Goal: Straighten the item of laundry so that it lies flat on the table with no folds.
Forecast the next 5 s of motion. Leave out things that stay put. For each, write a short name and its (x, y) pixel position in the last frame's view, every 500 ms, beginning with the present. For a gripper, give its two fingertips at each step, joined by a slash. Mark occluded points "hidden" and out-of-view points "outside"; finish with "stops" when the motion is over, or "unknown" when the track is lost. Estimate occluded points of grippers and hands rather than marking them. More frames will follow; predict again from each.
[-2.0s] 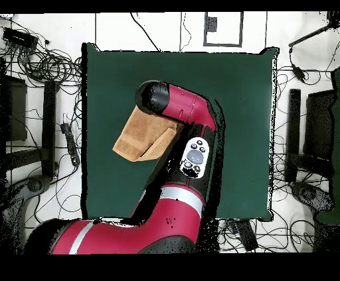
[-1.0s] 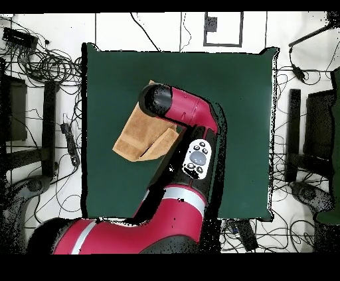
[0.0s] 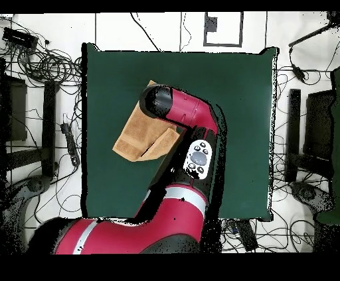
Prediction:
gripper: (169, 94)/(180, 94) (169, 95)/(180, 96) (169, 96)/(180, 97) (169, 95)/(180, 96) (169, 92)/(179, 93) (171, 101)/(181, 102) (173, 102)/(183, 104) (172, 103)/(183, 104) (172, 102)/(182, 104) (172, 107)/(183, 109) (172, 112)/(183, 113)

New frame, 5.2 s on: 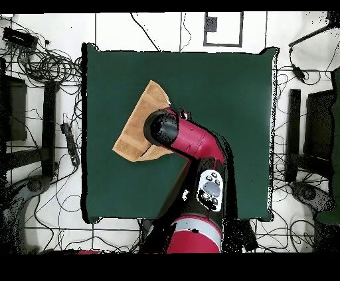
gripper: (172, 113)/(182, 114) (170, 115)/(181, 116) (171, 118)/(181, 119) (170, 122)/(181, 123) (170, 127)/(180, 128) (168, 131)/(178, 131) (161, 132)/(171, 132) (160, 132)/(170, 132) (167, 131)/(177, 132) stops

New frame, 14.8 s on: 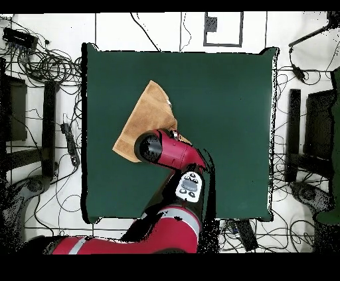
gripper: (166, 134)/(176, 134) (166, 134)/(176, 134) (170, 134)/(172, 134) (171, 134)/(171, 134) (171, 134)/(171, 134) (171, 134)/(171, 134) (171, 134)/(171, 134) (171, 134)/(171, 134) (169, 133)/(169, 133) stops

